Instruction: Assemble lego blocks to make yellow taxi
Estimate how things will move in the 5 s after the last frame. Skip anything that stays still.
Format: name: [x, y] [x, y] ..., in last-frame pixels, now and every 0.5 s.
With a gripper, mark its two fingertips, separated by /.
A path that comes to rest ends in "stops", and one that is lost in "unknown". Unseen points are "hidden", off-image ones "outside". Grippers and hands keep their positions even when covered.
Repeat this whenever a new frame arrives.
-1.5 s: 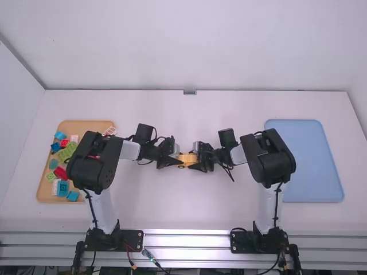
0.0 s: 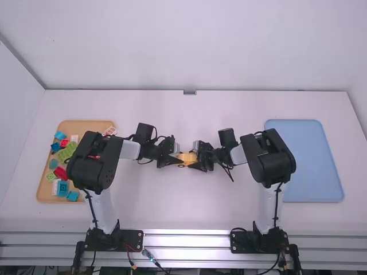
robot's left gripper: [183, 155]/[183, 161] [183, 155]/[183, 161] [183, 156]/[183, 161] [183, 152]/[183, 165] [184, 153]/[184, 153] [186, 158]/[186, 158] [185, 158]/[185, 158] [170, 112]/[173, 132] [140, 109]/[156, 118] [110, 114]/[132, 113] [88, 139]/[108, 129]
robot's right gripper: [188, 166]/[189, 154] [189, 166]/[189, 154] [188, 167]/[189, 154] [188, 167]/[189, 154] [188, 167]/[189, 154] [189, 166]/[189, 154] [189, 166]/[189, 154] [188, 166]/[189, 153] [189, 168]/[191, 148] [202, 160]/[209, 140] [216, 150]/[225, 131]

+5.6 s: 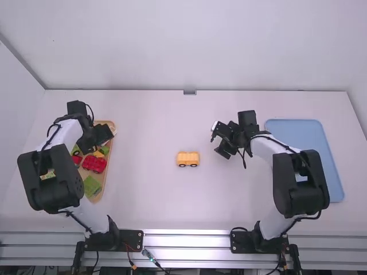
robot's left gripper: [94, 148]/[112, 137] [88, 154]/[106, 143] [92, 154]/[103, 145] [95, 155]/[103, 149] [94, 158]/[101, 153] stops

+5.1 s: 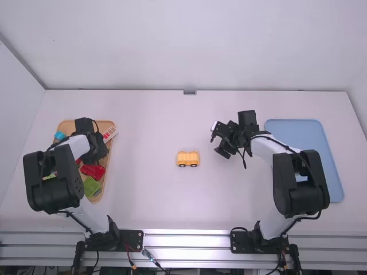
orange-yellow curved brick: hidden hidden hidden hidden [128, 116] [143, 116] [160, 117] [178, 117] [182, 116] stops
robot's left gripper: [95, 158]/[101, 155] [95, 160]/[102, 156] [98, 157]/[101, 155] [94, 156]/[97, 154] [111, 123]/[115, 122] [154, 123]/[157, 125] [166, 122]/[169, 124] [180, 118]/[183, 120] [185, 120]/[188, 122] [180, 118]/[184, 120] [182, 119]/[185, 121]
robot's right gripper: [215, 149]/[223, 129] [215, 149]/[223, 130] [215, 148]/[223, 129] [214, 146]/[223, 127] [205, 127]/[220, 112] [189, 125]/[198, 112] [179, 124]/[186, 112] [179, 122]/[188, 112] [180, 119]/[186, 114] stops

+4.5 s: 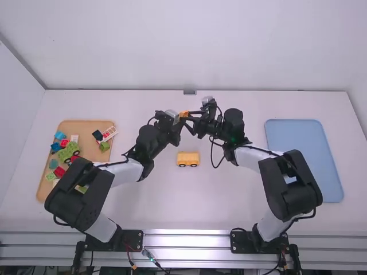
orange-yellow curved brick: [183, 116] [184, 117] [185, 117] [186, 118] [188, 119] [197, 117] [191, 125] [185, 129] [184, 128] stops
robot's left gripper: [180, 118]/[184, 120] [182, 119]/[185, 121] [182, 119]/[186, 121] [184, 120]/[188, 122] [170, 116]/[190, 124] [166, 122]/[183, 131] [173, 114]/[175, 133] [186, 124]/[184, 143] [185, 124]/[184, 136] [188, 127]/[188, 136] [187, 128]/[187, 133]
robot's right gripper: [180, 119]/[186, 114] [181, 118]/[186, 114] [182, 117]/[186, 114] [182, 117]/[186, 114] [184, 116]/[188, 114] [194, 114]/[198, 111] [186, 123]/[187, 118] [182, 131]/[181, 125] stops

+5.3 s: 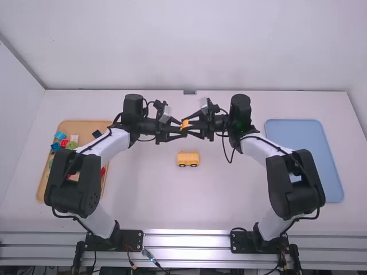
orange-yellow curved brick: [185, 125] [182, 132] [163, 147] [157, 155] [163, 160] stops
robot's left gripper: [187, 128]/[187, 133] [183, 135]/[184, 139] [161, 147]/[161, 152] [154, 154]/[154, 159] [160, 160]/[160, 165] [160, 152]/[159, 172] [160, 145]/[158, 164] [156, 144]/[155, 164] [159, 143]/[161, 164] [160, 152]/[161, 168] [160, 150]/[161, 164]
robot's right gripper: [182, 130]/[182, 122] [183, 134]/[185, 113] [188, 128]/[196, 112] [189, 127]/[198, 113] [189, 128]/[198, 114] [189, 127]/[199, 114] [189, 128]/[199, 114] [189, 128]/[199, 113] [190, 133]/[199, 117] stops

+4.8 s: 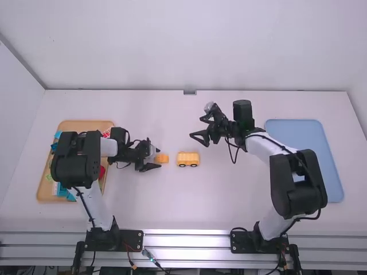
orange-yellow curved brick: [161, 159] [161, 159] [161, 159] [162, 159] [165, 156] [169, 151] [179, 150] [184, 152] [184, 155] [187, 157] [188, 157]
robot's left gripper: [160, 151]/[161, 166] [161, 154]/[161, 166] [161, 155]/[161, 162] [161, 158]/[161, 163] [161, 152]/[161, 157] [164, 146]/[164, 152] [179, 147]/[178, 153] [183, 149]/[183, 155] [183, 153]/[184, 158] [186, 155]/[186, 160] [188, 155]/[188, 160]
robot's right gripper: [190, 135]/[199, 119] [190, 135]/[200, 120] [190, 135]/[200, 119] [191, 134]/[200, 118] [197, 146]/[203, 127] [191, 166]/[193, 145] [187, 170]/[188, 151] [188, 166]/[189, 153] stops

